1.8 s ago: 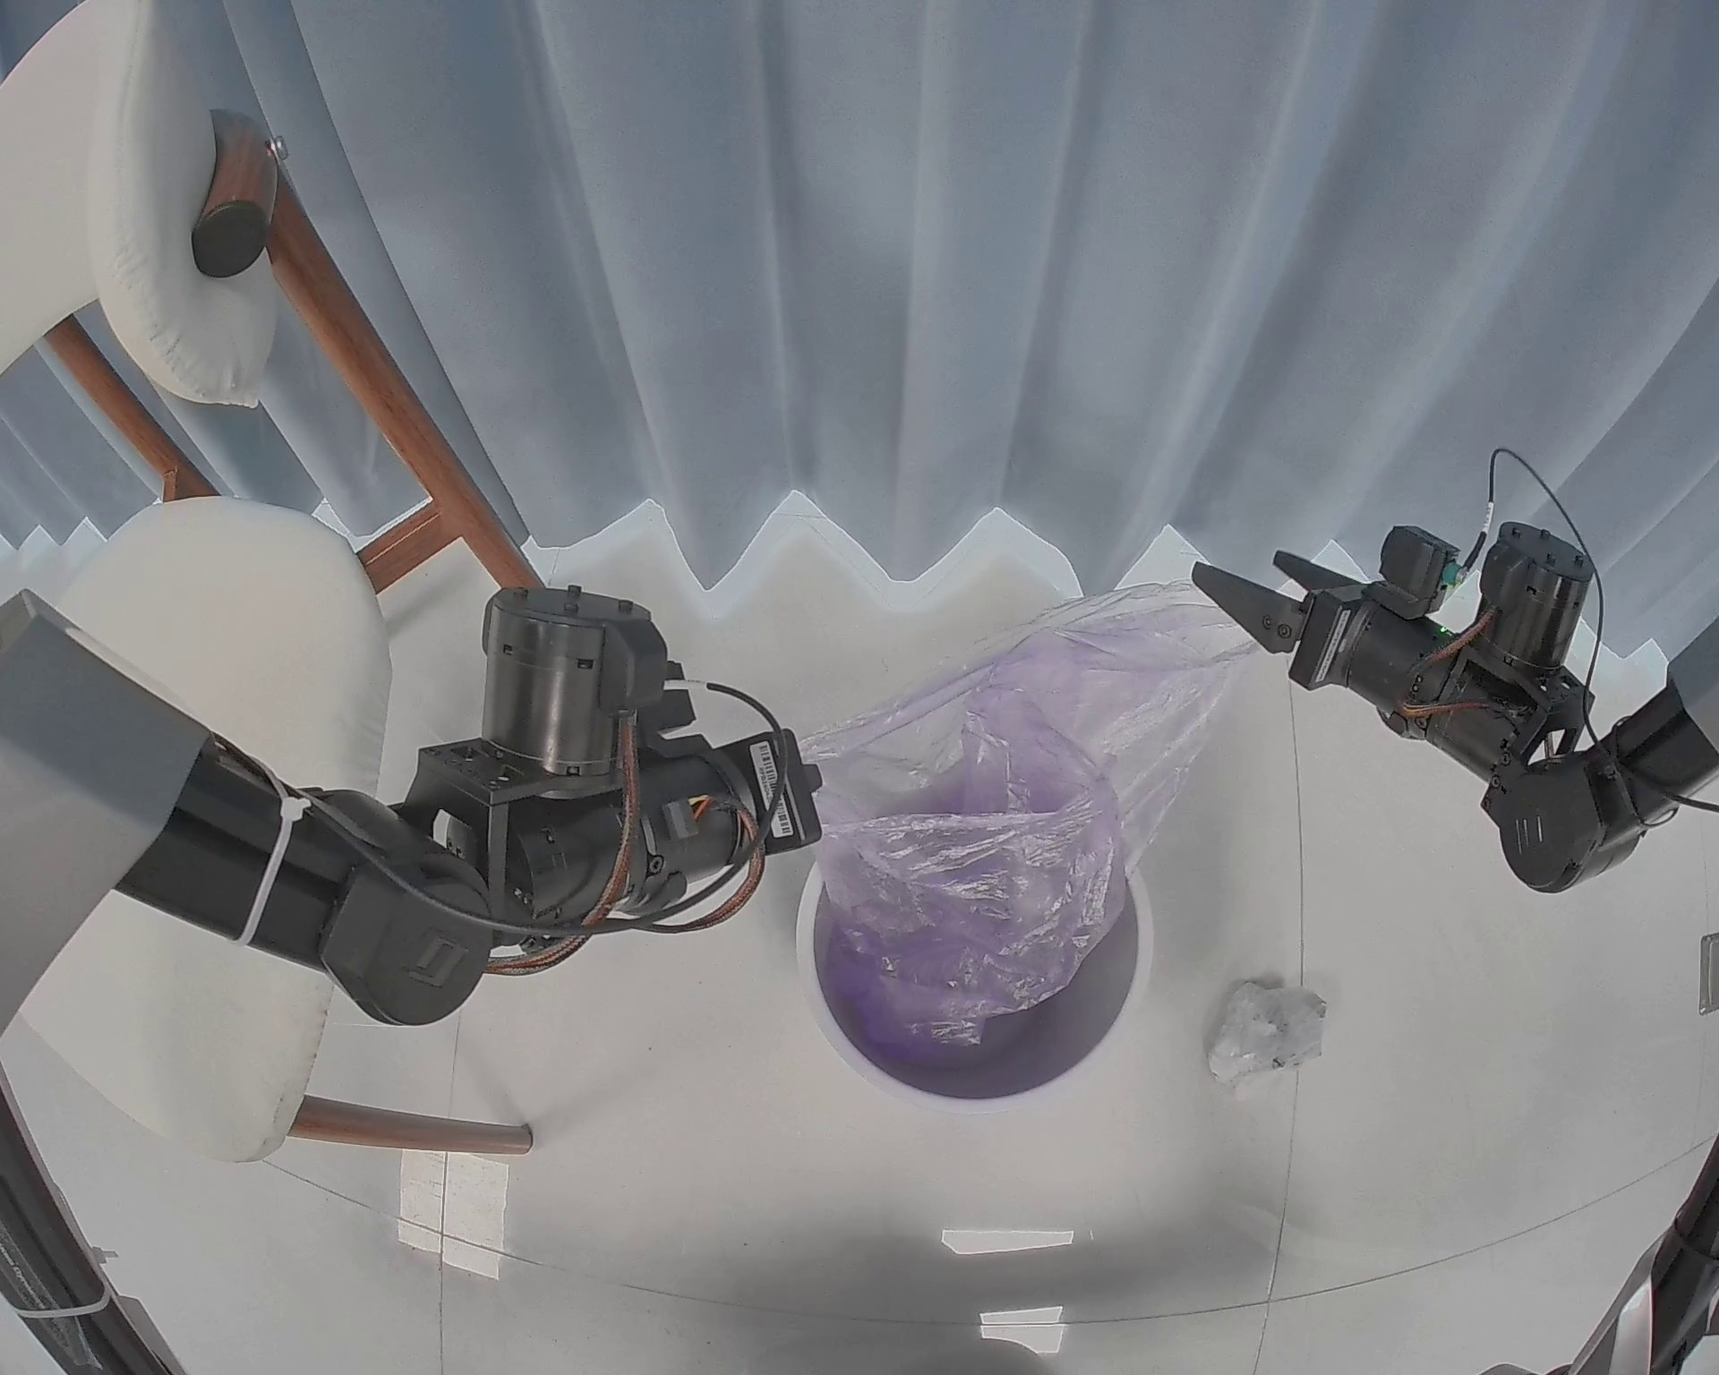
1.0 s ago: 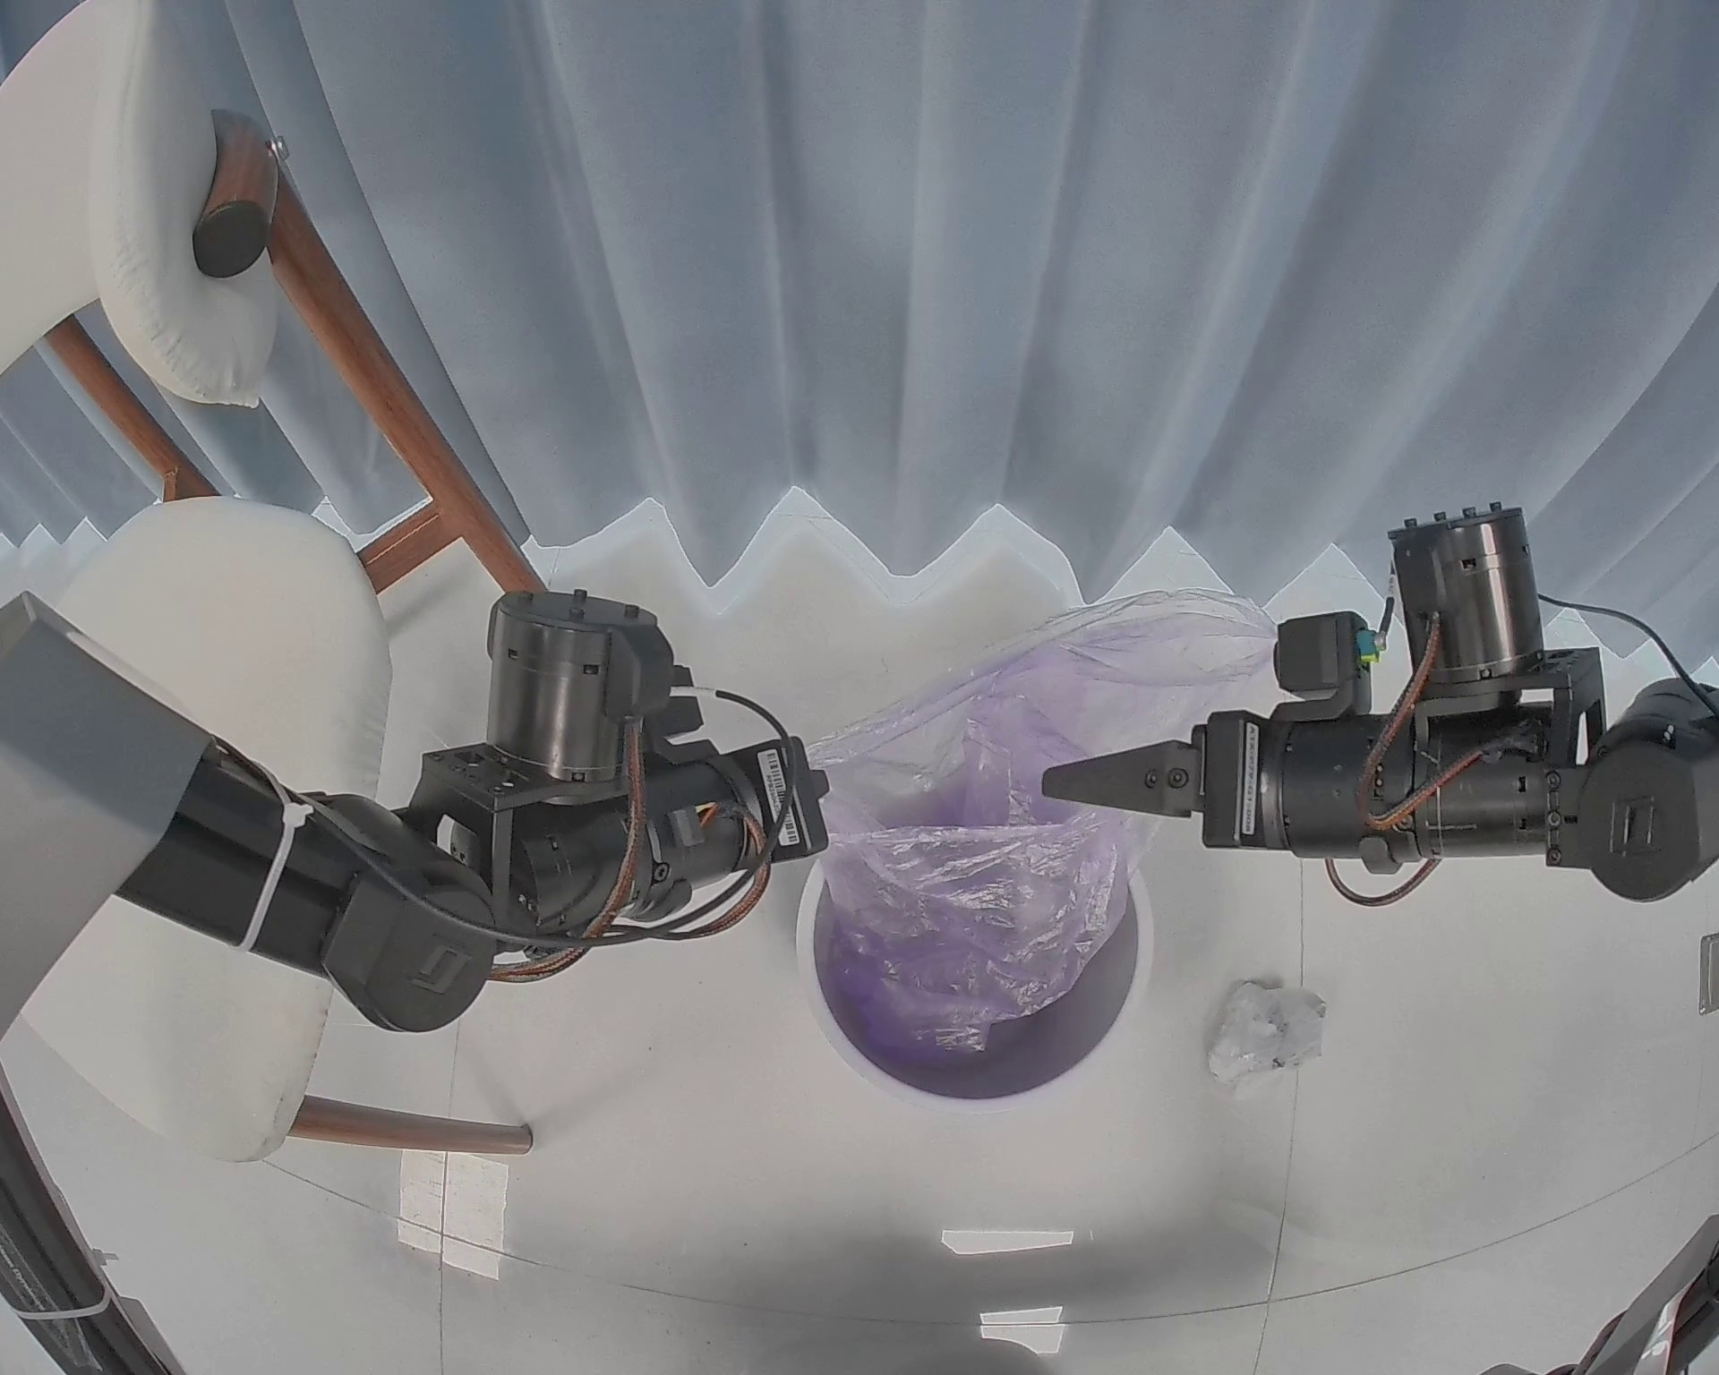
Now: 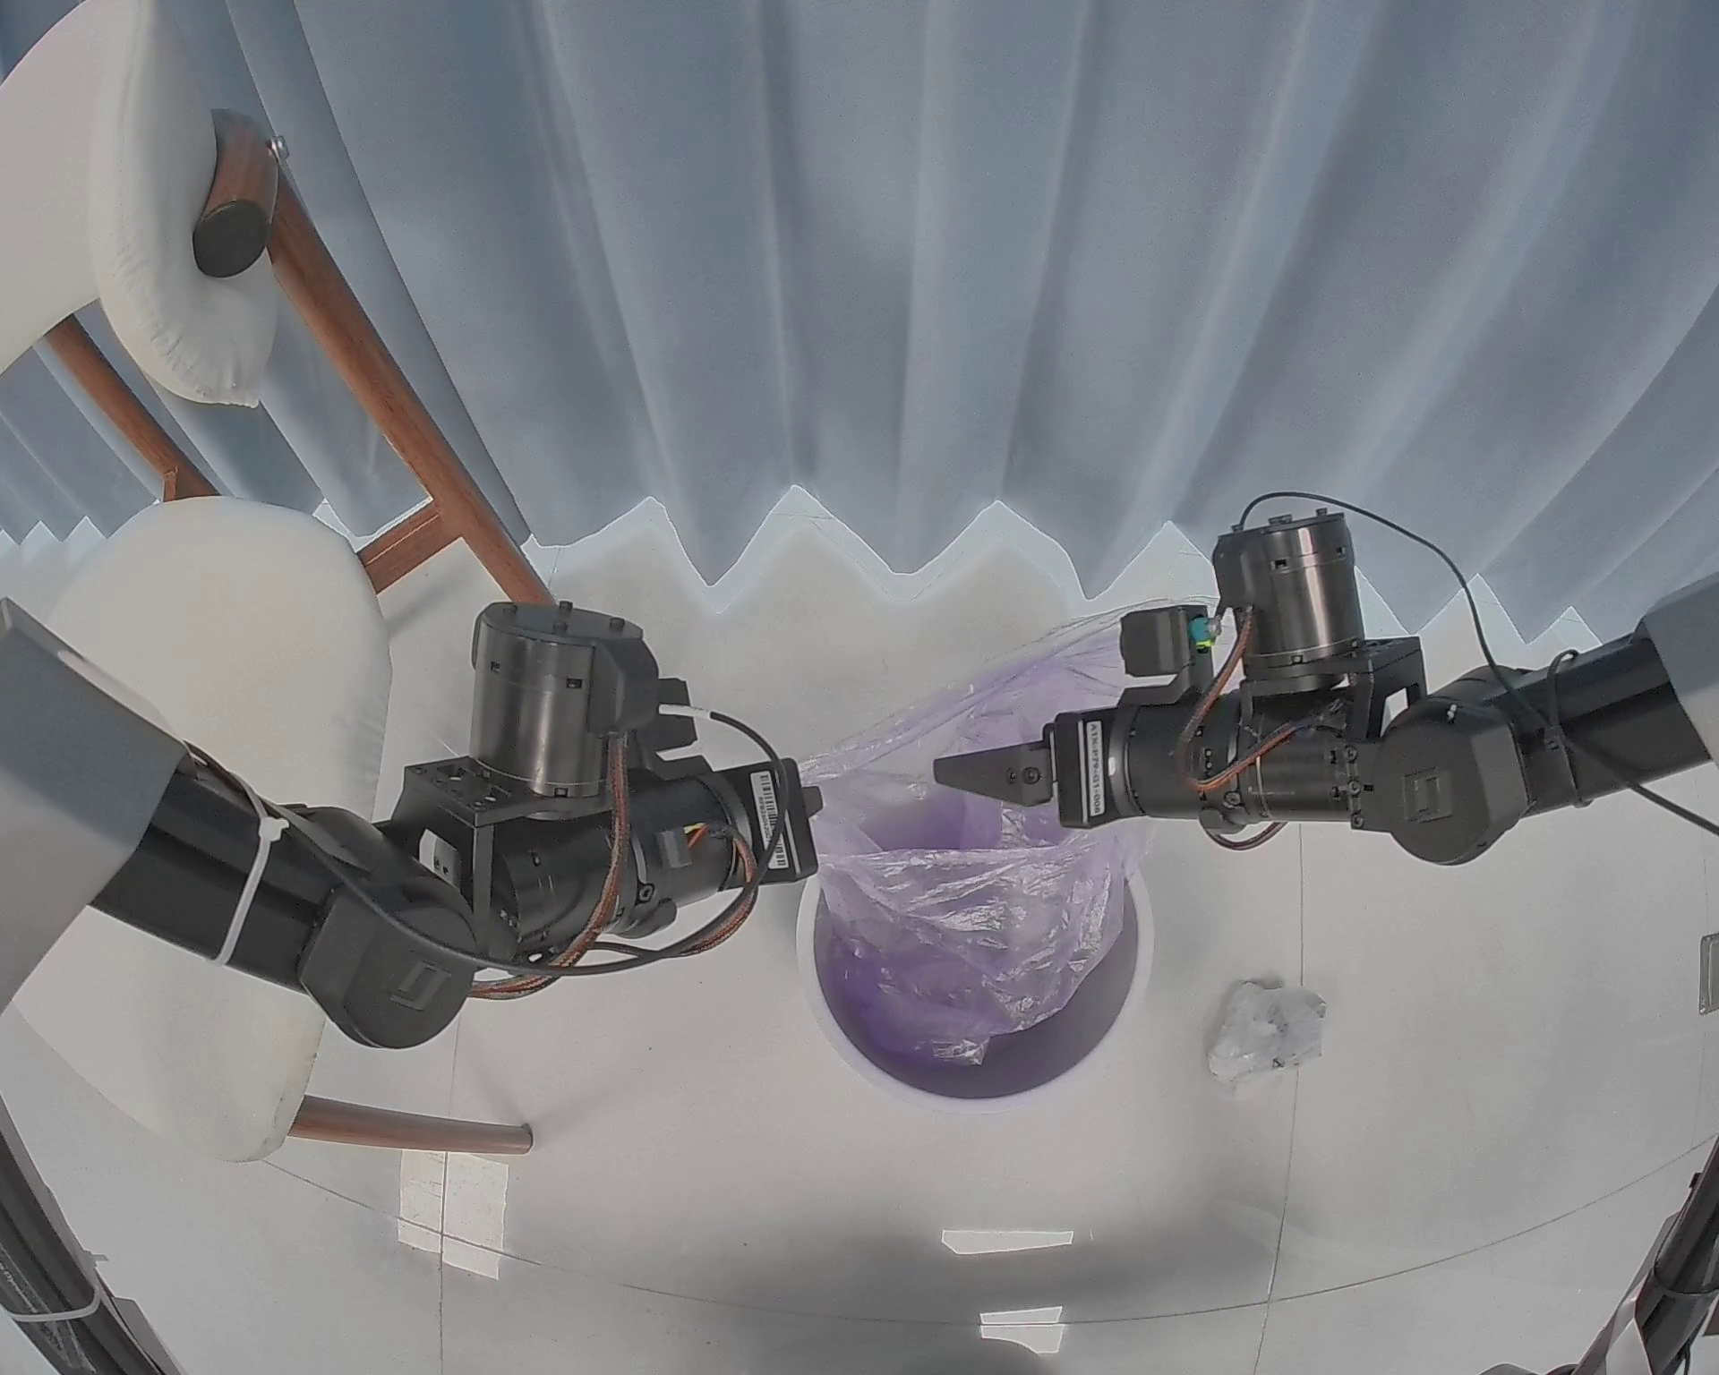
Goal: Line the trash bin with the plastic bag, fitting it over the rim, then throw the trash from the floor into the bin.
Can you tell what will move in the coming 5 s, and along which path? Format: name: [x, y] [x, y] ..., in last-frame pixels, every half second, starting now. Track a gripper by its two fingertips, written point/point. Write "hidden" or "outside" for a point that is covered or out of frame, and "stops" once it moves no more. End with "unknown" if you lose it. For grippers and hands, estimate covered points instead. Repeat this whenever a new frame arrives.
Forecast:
purple plastic bag: [1010, 814] [1005, 807] [1008, 828] [1013, 856] [1017, 913] [1018, 999] [1006, 1015] [998, 985] [993, 950] stops
white round trash bin: [975, 937] [975, 937] [975, 937] [975, 937] [975, 937] [975, 937] [975, 937] [976, 928] [977, 892] stops
robot's left gripper: [808, 800]/[815, 798] [810, 808]/[817, 807] [739, 801]/[746, 800] [649, 850]/[655, 849] [640, 973]/[647, 973] [695, 1020]/[702, 1022] [695, 1105]/[701, 1107] [691, 1031]/[697, 1033] [691, 1023]/[697, 1025] [617, 1019]/[742, 1057] [623, 1023]/[756, 1087]
robot's right gripper: [945, 776]/[1057, 753] [995, 723]/[1006, 722] [1205, 764]/[1211, 764] [1290, 848]/[1295, 849] [1289, 991]/[1295, 991] [1256, 1098]/[1262, 1097] [1231, 1109]/[1238, 1107] [1211, 1036]/[1217, 1035] [1217, 990]/[1223, 990] [1176, 1013]/[1276, 1001] [1216, 993]/[1323, 969]

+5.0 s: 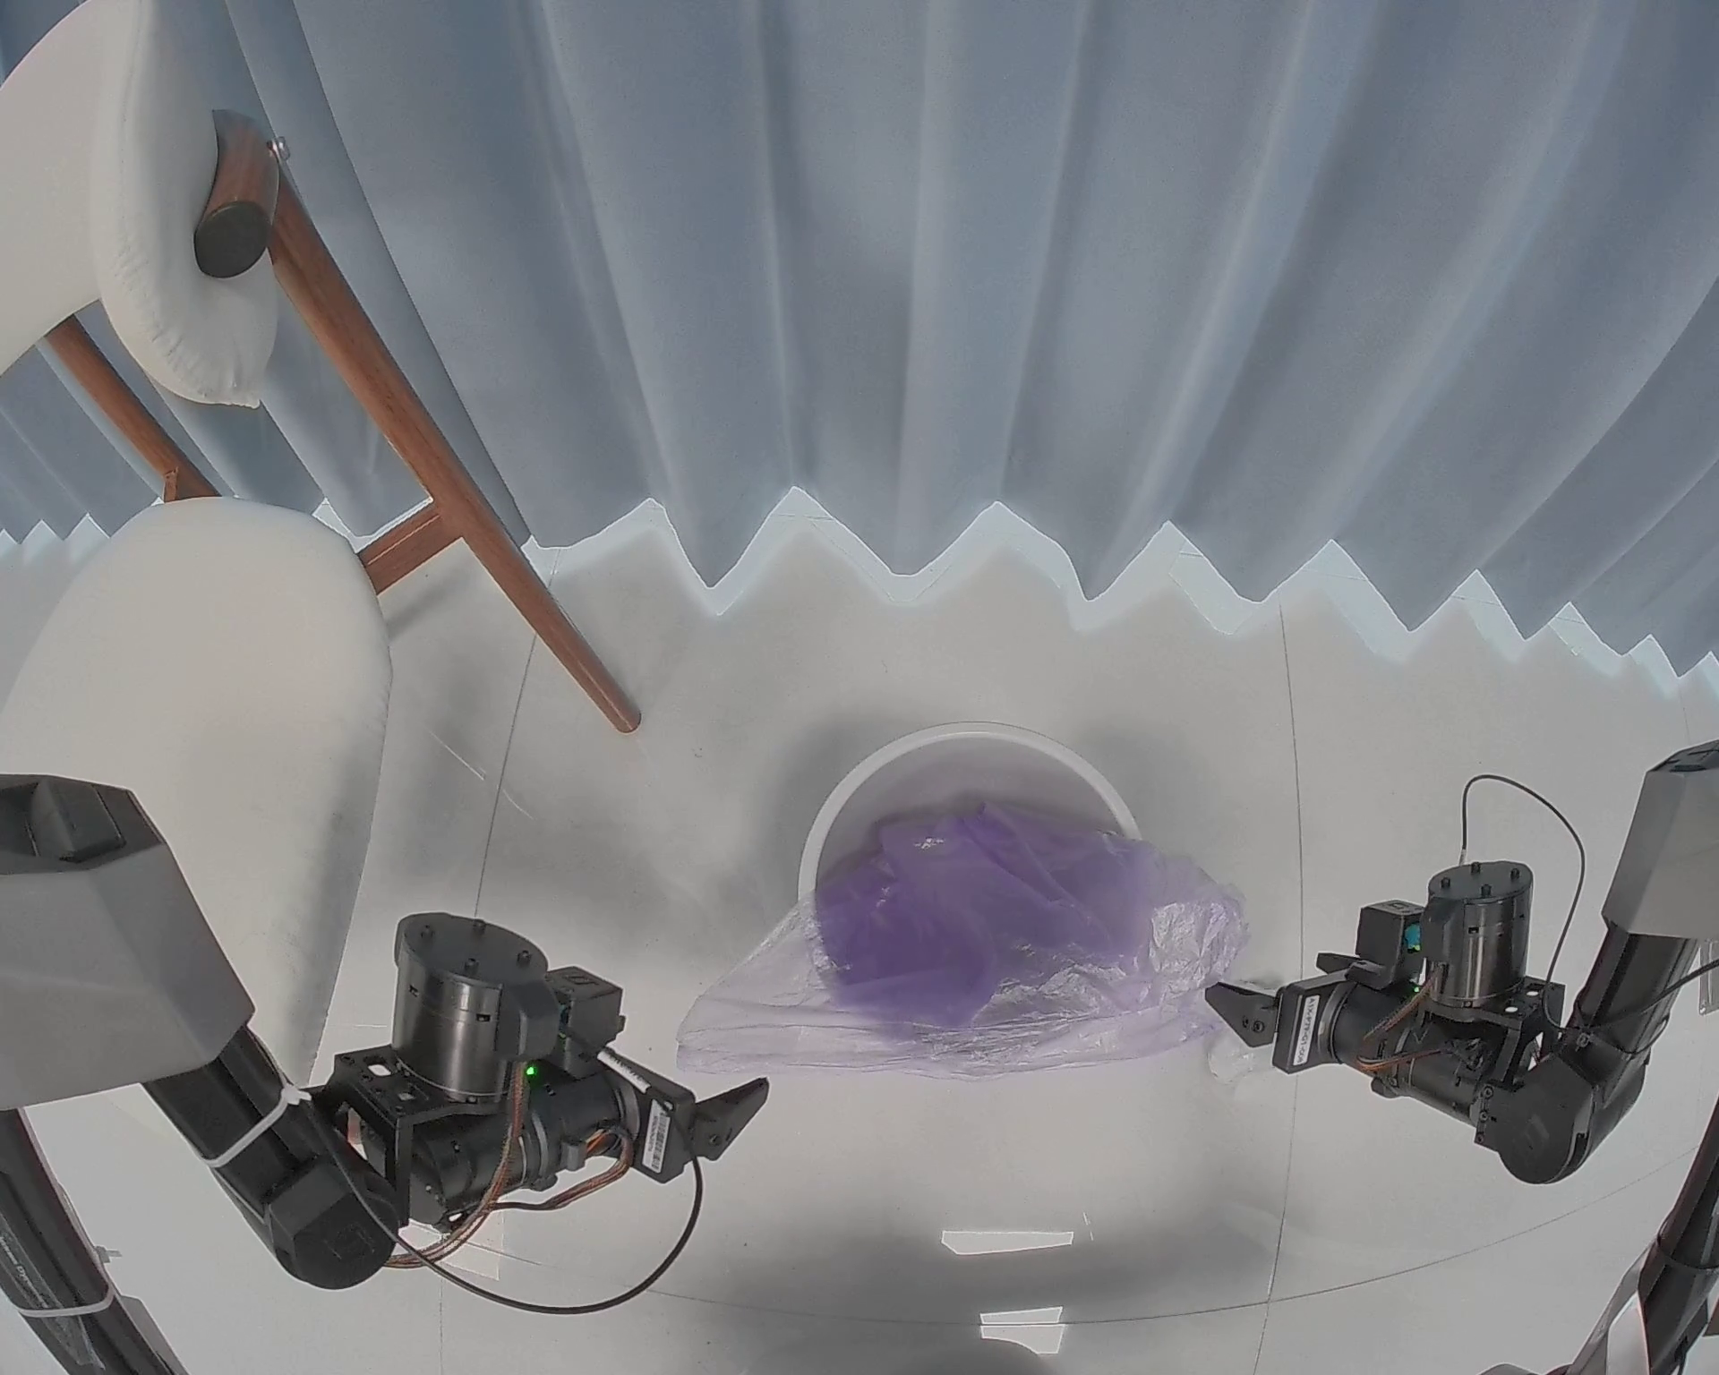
purple plastic bag: [988, 953] [982, 920] [982, 910] [983, 905] [978, 882] [972, 859] [961, 857] [959, 868] [964, 886] stops
robot's left gripper: [623, 1023]/[756, 1087] [686, 994]/[822, 1061] [775, 903]/[910, 980] [867, 920]/[892, 934] [854, 796]/[861, 798] [836, 719]/[842, 719] [782, 697]/[788, 697] [801, 719]/[806, 718] [802, 763]/[808, 762] [794, 792]/[798, 790] [735, 805]/[802, 742]
robot's right gripper: [1216, 993]/[1323, 969] [1150, 806]/[1257, 789] [1066, 783]/[1178, 757] [1012, 801]/[1128, 766] [1062, 732]/[1168, 709] [1089, 683]/[1174, 674] [1097, 672]/[1180, 668] [1127, 709]/[1207, 706] [1129, 774]/[1208, 766] [1130, 808]/[1209, 798] [1156, 814]/[1234, 806]

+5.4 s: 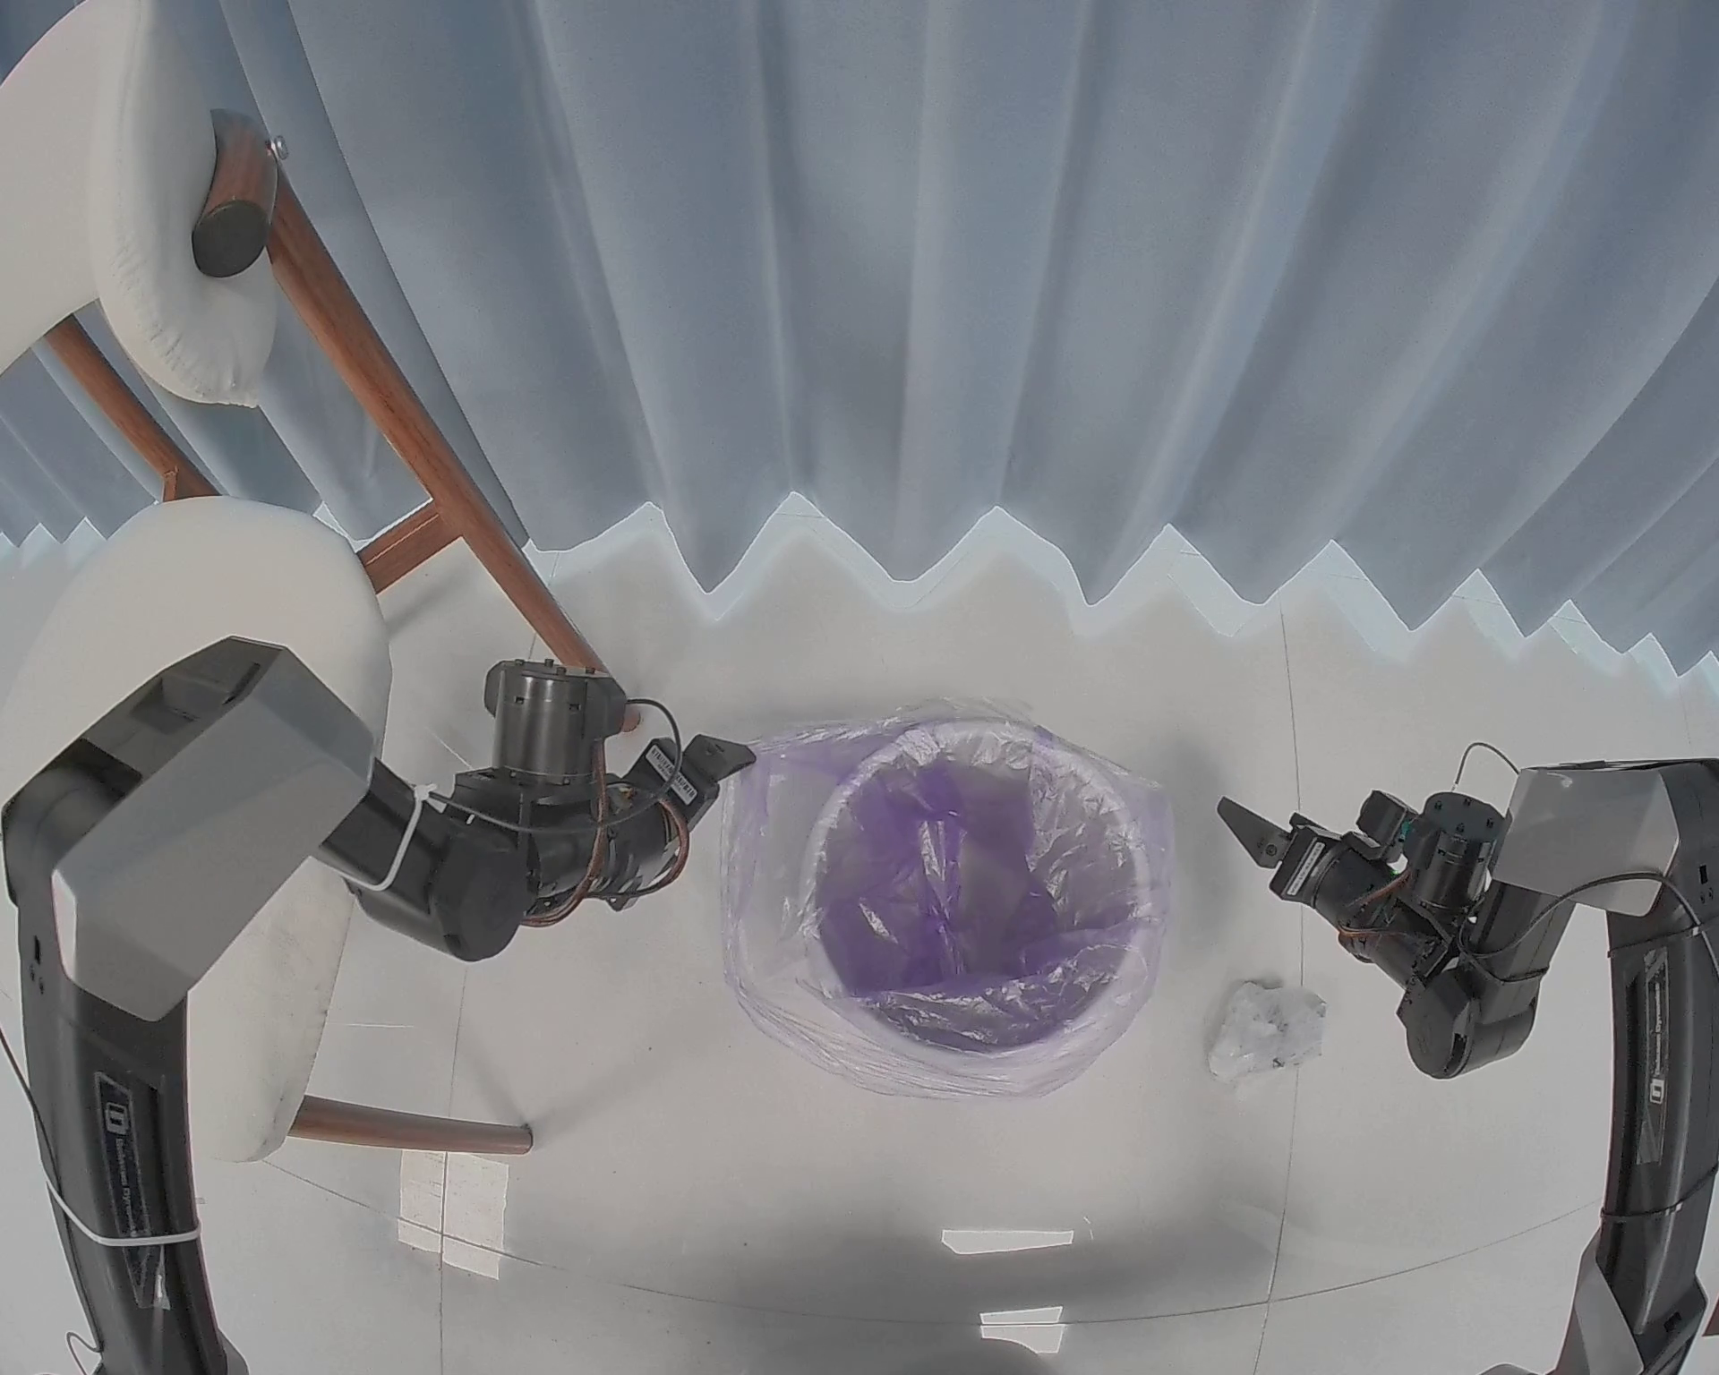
robot's left gripper: [676, 850]/[749, 757] [659, 891]/[742, 805] [624, 946]/[714, 869] [663, 964]/[754, 894] [695, 966]/[780, 899] [707, 989]/[800, 926] [689, 952]/[786, 883] [614, 987]/[729, 909] [504, 926]/[600, 850] [556, 1040]/[680, 1035] [722, 1070]/[850, 1104]
robot's right gripper: [1227, 808]/[1295, 826] [1273, 812]/[1339, 848] [1317, 845]/[1392, 875] [1345, 862]/[1422, 891] [1358, 847]/[1435, 878] [1366, 843]/[1445, 870] [1376, 865]/[1459, 890] [1335, 893]/[1424, 905] [1188, 1055]/[1272, 986] [1150, 1102]/[1226, 1023] [1189, 1018]/[1276, 960]

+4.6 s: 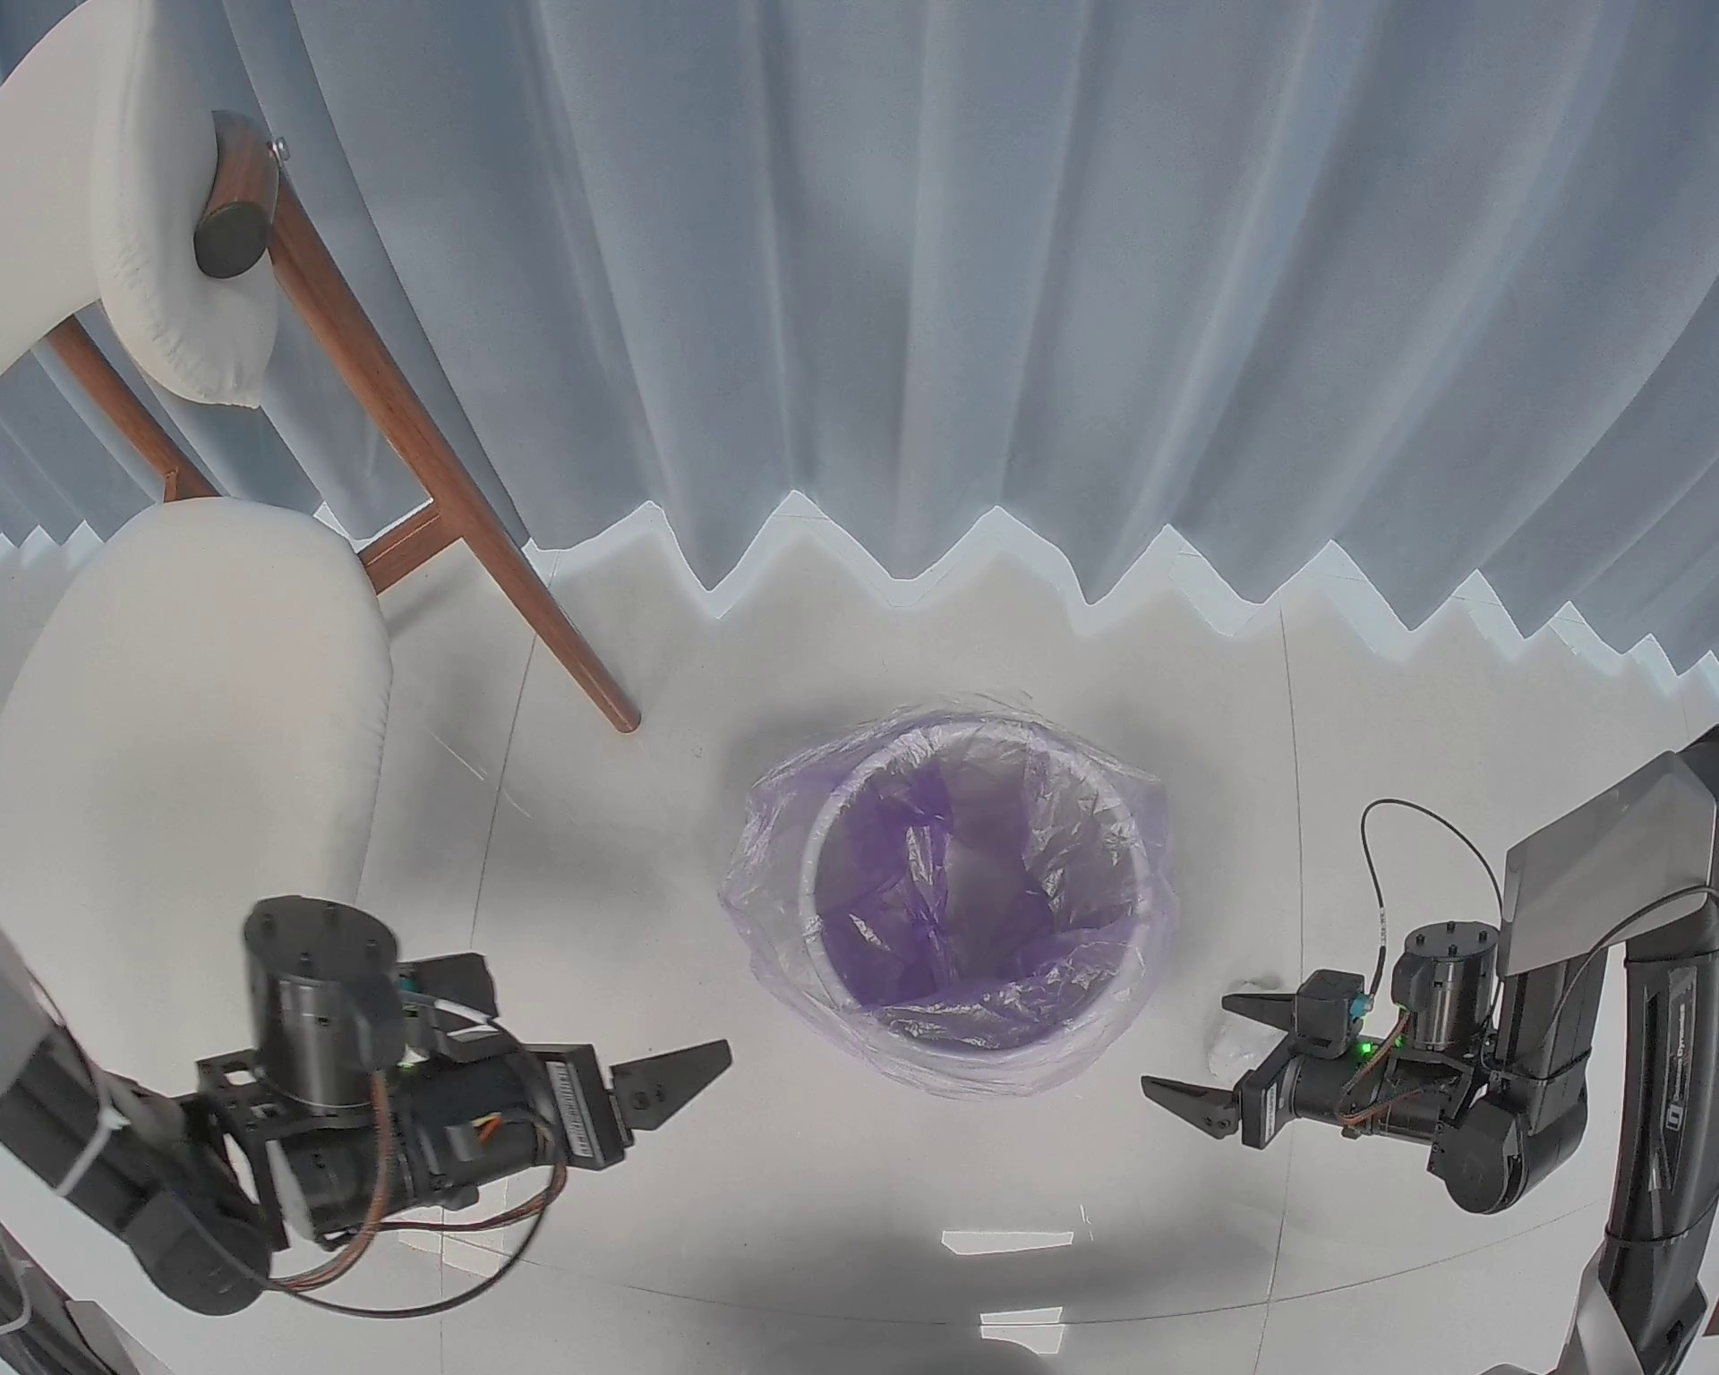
purple plastic bag: [956, 894] [956, 894] [959, 894] [959, 894] [960, 885] [961, 876] [963, 872] [966, 878] [965, 882] [964, 885] [963, 852]
white round trash bin: [978, 894] [978, 894] [978, 894] [978, 894] [976, 887] [974, 880] [972, 875] [972, 875] [972, 875] [972, 875] [972, 840]
robot's left gripper: [593, 1052]/[721, 1052] [743, 1069]/[869, 1104] [781, 1051]/[903, 1081] [803, 1046]/[925, 1066] [806, 1027]/[906, 1029] [851, 1007]/[857, 1006] [832, 1070]/[837, 1070] [825, 1088]/[846, 1089] [734, 1076]/[869, 1083] [544, 998]/[687, 992] [326, 1011]/[414, 997]
robot's right gripper: [1151, 1087]/[1229, 1012] [1197, 1011]/[1284, 954] [1203, 1007]/[1291, 951] [1201, 1005]/[1290, 950] [1199, 1008]/[1288, 951] [1204, 1011]/[1293, 953] [1207, 1019]/[1296, 960] [1210, 1027]/[1299, 967] [1224, 1026]/[1312, 968] [1251, 1031]/[1337, 992] [1283, 1018]/[1379, 996]

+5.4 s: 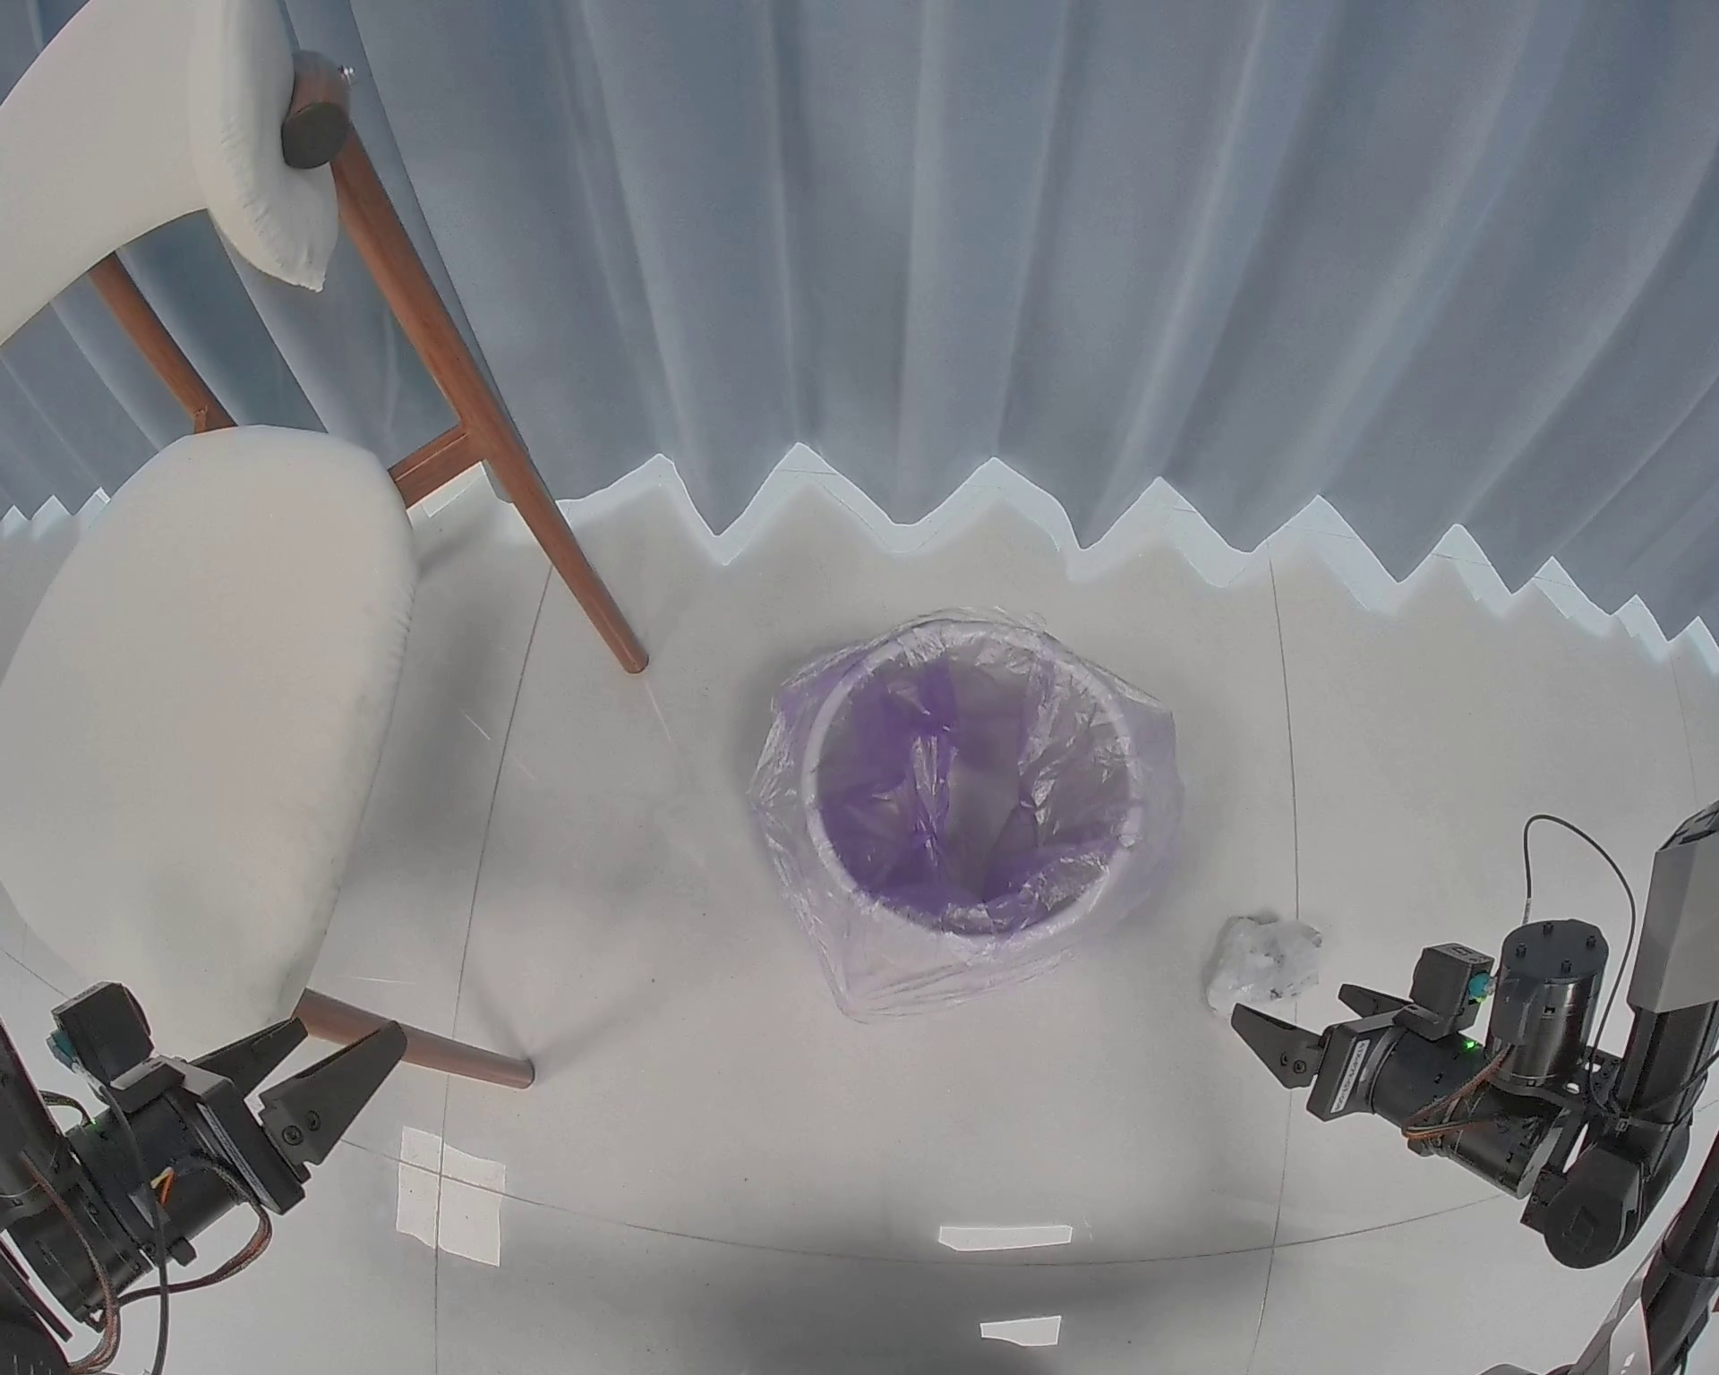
purple plastic bag: [962, 806] [960, 785] [959, 764] [956, 696] [954, 682] [954, 682] [954, 682] [955, 706] [956, 735] [962, 838] [967, 918]
white round trash bin: [972, 792] [971, 769] [970, 746] [962, 671] [959, 661] [959, 661] [959, 661] [960, 684] [961, 714] [970, 822] [978, 916]
crumpled white paper: [1262, 967] [1262, 950] [1262, 933] [1257, 875] [1254, 868] [1252, 870] [1252, 879] [1196, 791] [1126, 678] [1088, 661] [1034, 841]
robot's left gripper: [302, 1027]/[395, 1036] [301, 1027]/[398, 1056] [302, 1059]/[405, 1093] [300, 1060]/[405, 1098] [303, 1064]/[410, 1104] [307, 1072]/[415, 1110] [308, 1072]/[418, 1112] [292, 1063]/[401, 1097] [295, 1066]/[398, 1107] [275, 1056]/[376, 1092] [256, 1044]/[359, 1081]
robot's right gripper: [1242, 1020]/[1345, 1003] [1267, 997]/[1369, 989] [1249, 971]/[1343, 964] [1225, 934]/[1318, 923] [1231, 844]/[1321, 840] [1270, 838]/[1353, 844] [1265, 854]/[1293, 856] [1297, 749]/[1306, 750] [1168, 632]/[1179, 630] [1117, 631]/[1129, 625] [1053, 818]/[1064, 811]

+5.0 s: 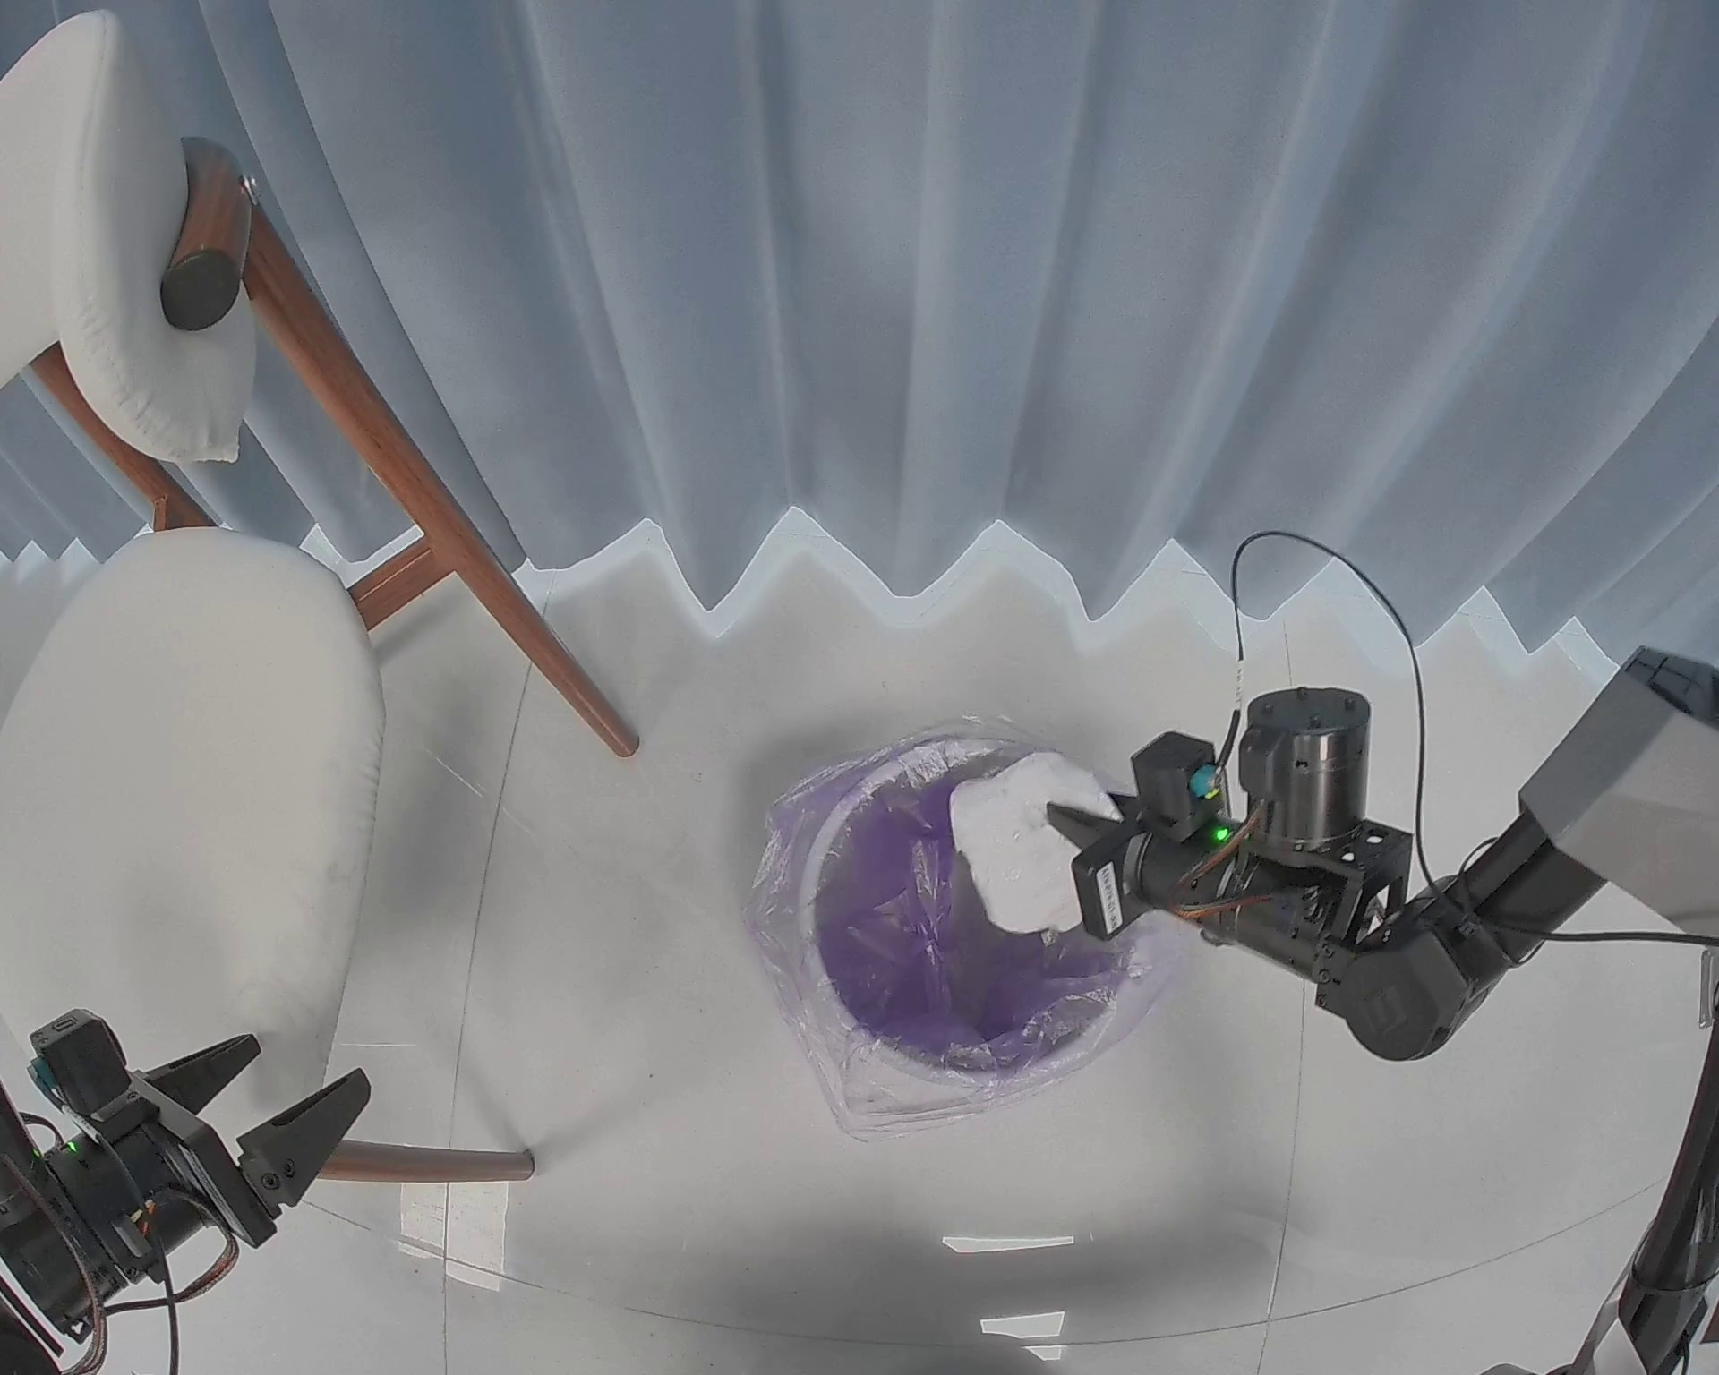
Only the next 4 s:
crumpled white paper: [1034, 841] [980, 889] [965, 902] stops
robot's left gripper: [256, 1044]/[359, 1081] [252, 1041]/[357, 1081] [245, 1039]/[349, 1075] [240, 1038]/[345, 1072] [153, 1017]/[252, 1044] [115, 1114]/[221, 1182] [81, 1144]/[200, 1196] [159, 1169]/[306, 1306] [209, 1214]/outside
robot's right gripper: [1053, 818]/[1064, 811] [1004, 864]/[1014, 856] [986, 890]/[1022, 862] [986, 810]/[1104, 745] [1335, 651]/[1452, 626] [1572, 925]/[1667, 873] [1596, 1146]/[1694, 1079] [1633, 1131]/outside [1625, 1144]/[1713, 1091]

